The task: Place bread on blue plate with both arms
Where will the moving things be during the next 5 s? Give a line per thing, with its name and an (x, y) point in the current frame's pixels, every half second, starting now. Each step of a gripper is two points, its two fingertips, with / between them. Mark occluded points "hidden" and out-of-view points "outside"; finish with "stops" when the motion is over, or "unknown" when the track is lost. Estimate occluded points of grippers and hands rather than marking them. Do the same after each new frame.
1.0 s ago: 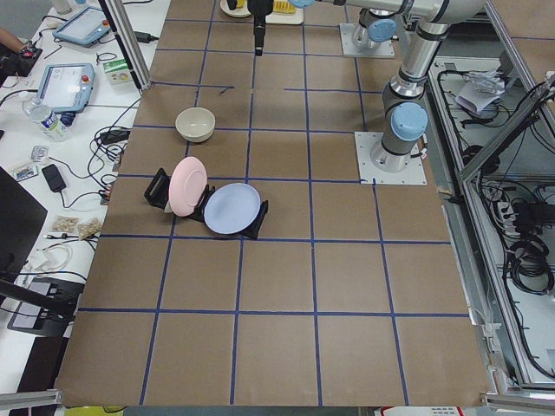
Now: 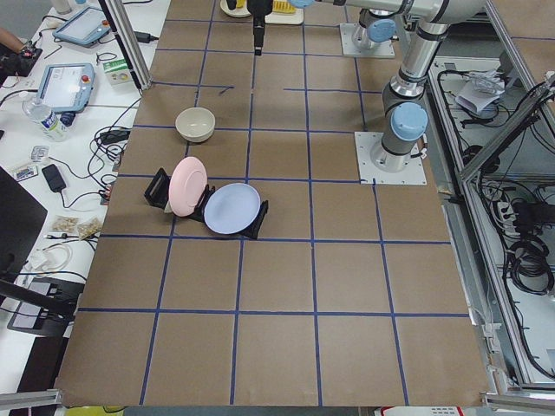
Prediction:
blue plate: (232, 208) (232, 208) (232, 208) (232, 208) (232, 208) (232, 208) (232, 208) (233, 208) (234, 207) (236, 195) (238, 157)
left gripper: (258, 55)/(258, 52) (258, 55)/(258, 52) (258, 65)/(259, 62) (256, 92)/(259, 87) (255, 119)/(259, 113) (252, 176)/(257, 170) (250, 234)/(254, 227) (249, 235)/(253, 229) (248, 235)/(252, 230) (249, 222)/(252, 218) (251, 179)/(254, 175)

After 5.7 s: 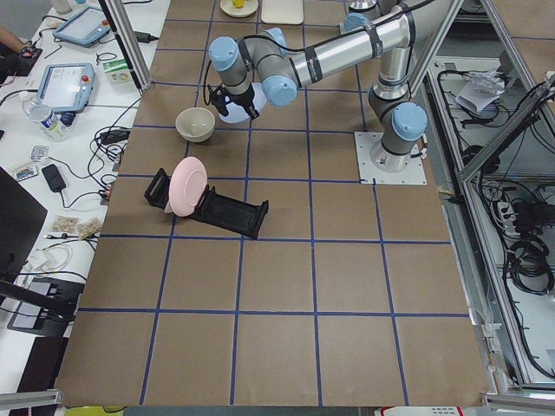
blue plate: (241, 102) (248, 92) (253, 85) stops
yellow ridged bread: hidden hidden hidden (257, 7) (255, 27) (256, 54) (258, 71) (258, 78) stops
left gripper: (253, 119)/(257, 115) (260, 105)/(263, 102) (265, 97)/(267, 93) (266, 97)/(268, 93) (263, 98)/(265, 93) (257, 90)/(258, 86) (256, 77)/(257, 73) (260, 64)/(261, 61) (263, 61)/(264, 57) stops
right gripper: outside outside outside outside (249, 37)/(249, 31) (250, 57)/(250, 51) (250, 74)/(250, 68) (250, 81)/(250, 74) outside outside outside

